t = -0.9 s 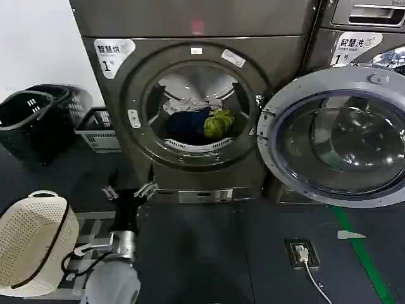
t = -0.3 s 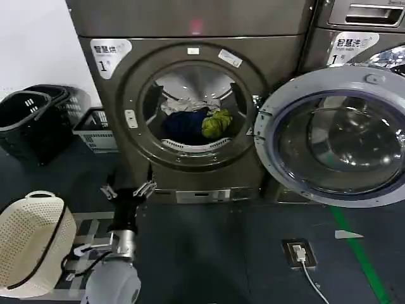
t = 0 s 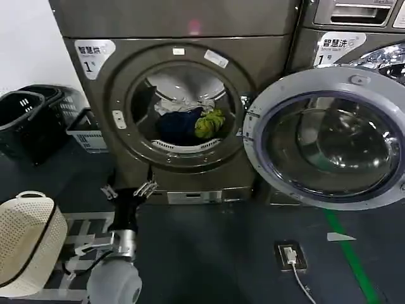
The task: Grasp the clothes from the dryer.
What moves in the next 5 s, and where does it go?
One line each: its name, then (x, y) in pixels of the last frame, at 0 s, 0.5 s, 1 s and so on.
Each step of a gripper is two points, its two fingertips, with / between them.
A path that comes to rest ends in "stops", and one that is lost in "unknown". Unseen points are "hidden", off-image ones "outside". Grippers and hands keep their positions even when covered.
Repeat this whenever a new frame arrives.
yellow-green garment: (209, 123) (199, 123) (192, 125) (192, 129) (191, 137) (192, 145) (189, 157) (187, 170) (185, 180) stops
navy blue garment: (178, 125) (169, 125) (161, 127) (162, 131) (160, 138) (159, 146) (159, 156) (158, 166) (157, 175) stops
black two-finger gripper: (115, 167)/(151, 163) (108, 165)/(144, 160) (107, 163)/(143, 159) (111, 161)/(147, 158) (113, 161)/(148, 158) (113, 163)/(149, 159) (113, 162)/(149, 159) (113, 162)/(149, 158) (115, 159)/(149, 155) (127, 145)/(157, 142) (146, 132)/(170, 132)

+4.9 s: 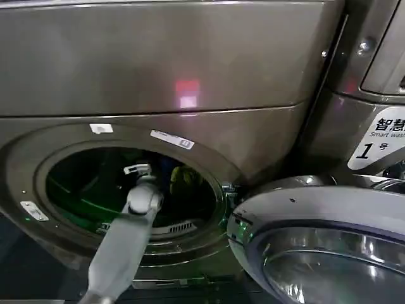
yellow-green garment: (185, 182) (185, 182) (185, 182) (185, 182) (180, 183) (172, 185) (170, 186) (173, 184) hidden hidden hidden
navy blue garment: (158, 177) (158, 177) (157, 177) (157, 177) (152, 178) (144, 179) (142, 179) (144, 177) (157, 175) (161, 176) (154, 177)
black two-finger gripper: (144, 132)/(168, 131) (154, 135)/(177, 136) (158, 153)/(177, 154) (161, 170)/(178, 172) (161, 186)/(171, 187) (151, 192)/(157, 193) (148, 192)/(153, 194) (151, 188)/(156, 190) (157, 170)/(162, 172) (158, 151)/(164, 152) (151, 139)/(156, 139)

